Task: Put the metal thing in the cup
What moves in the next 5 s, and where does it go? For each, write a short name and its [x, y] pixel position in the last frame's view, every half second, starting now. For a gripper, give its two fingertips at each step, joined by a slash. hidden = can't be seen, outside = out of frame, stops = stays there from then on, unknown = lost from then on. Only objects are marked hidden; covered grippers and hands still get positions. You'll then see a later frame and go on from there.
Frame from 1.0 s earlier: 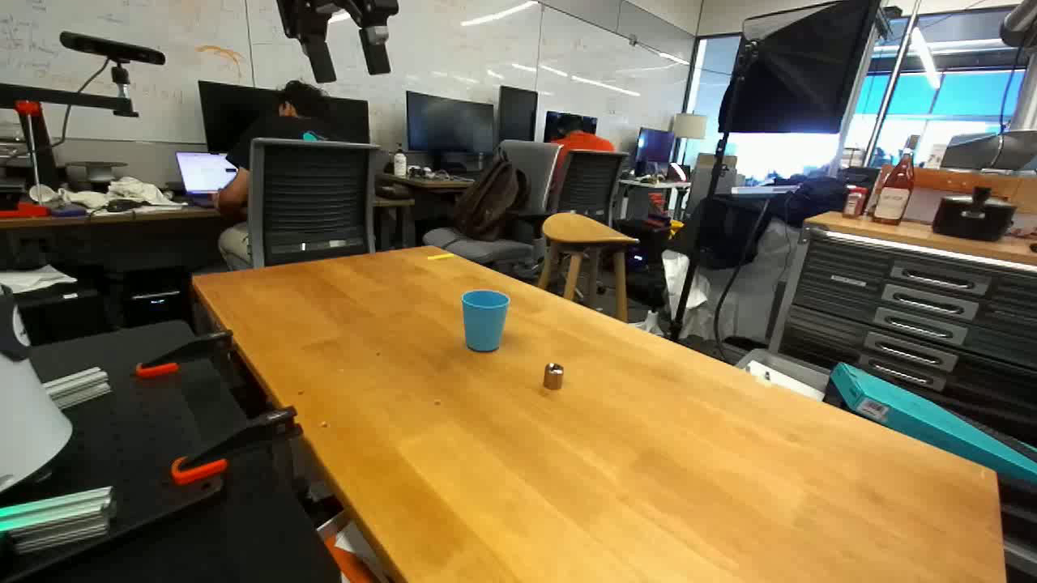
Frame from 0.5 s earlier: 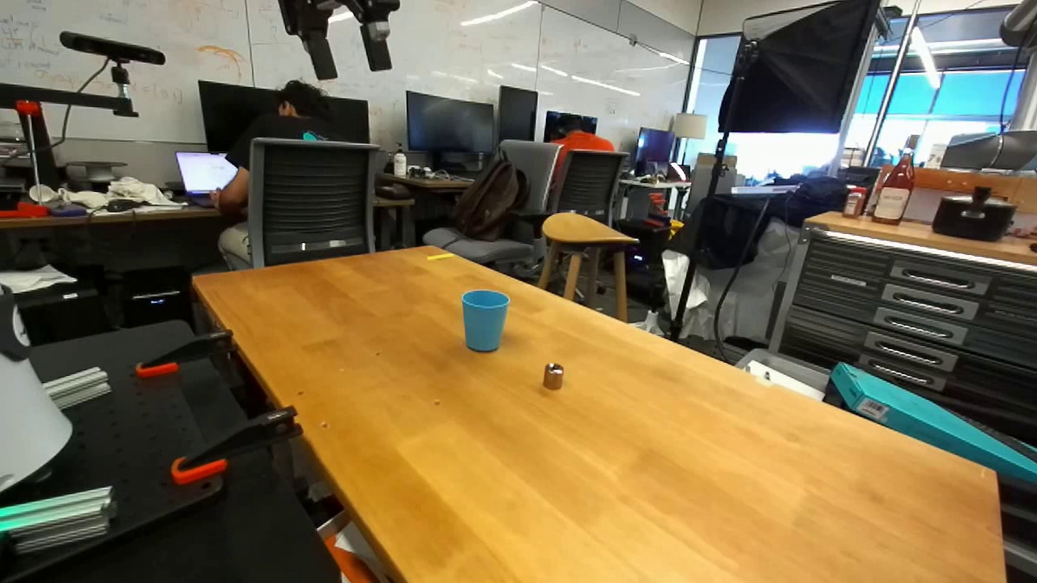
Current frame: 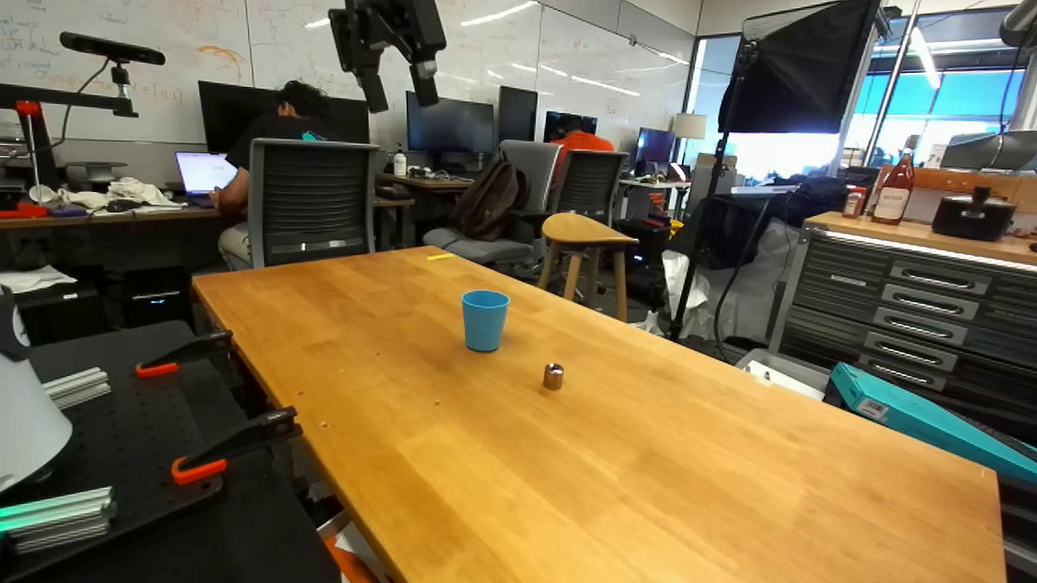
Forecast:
small metal cylinder: [553, 376] [553, 376] [553, 376] [553, 376] [553, 376] [553, 375] [553, 373] [547, 346] [516, 276] [481, 267] [487, 285]
gripper: [429, 106]/[383, 113] [489, 196]/[447, 193] [511, 285]/[474, 271] [551, 334]/[513, 317] [560, 378]/[523, 357] [574, 391]/[543, 374] [562, 390]/[550, 382] [555, 358]/[543, 351] [524, 278]/[512, 273] [478, 278]/[466, 273] [493, 296]/[481, 292]

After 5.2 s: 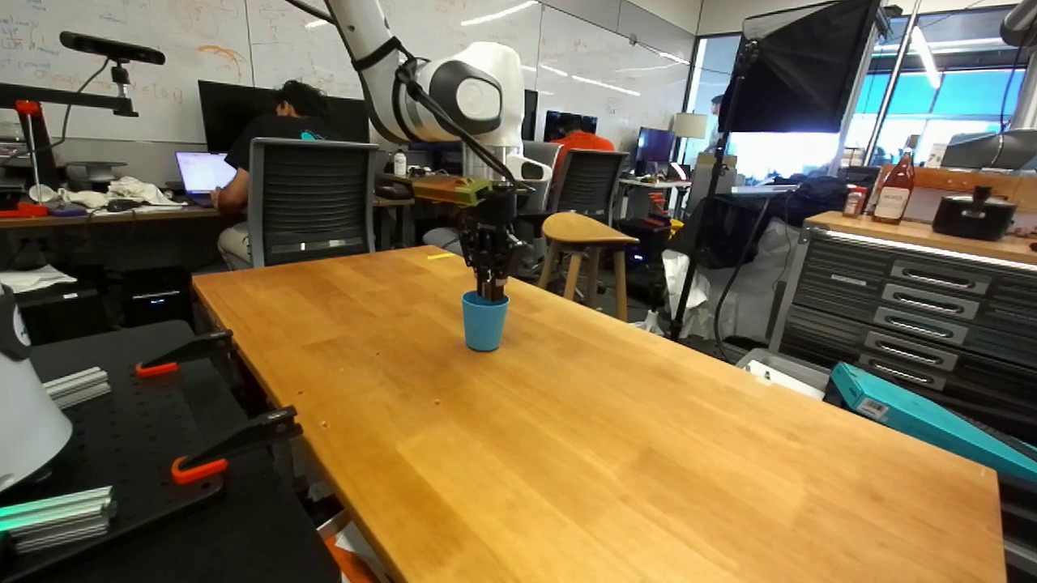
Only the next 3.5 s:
gripper: [497, 301]/[485, 296] [498, 311]/[486, 306] [490, 326]/[479, 321] [490, 327]/[478, 321] [502, 322]/[489, 316] [513, 303]/[511, 302] [519, 265]/[516, 264] [521, 255]/[501, 249]

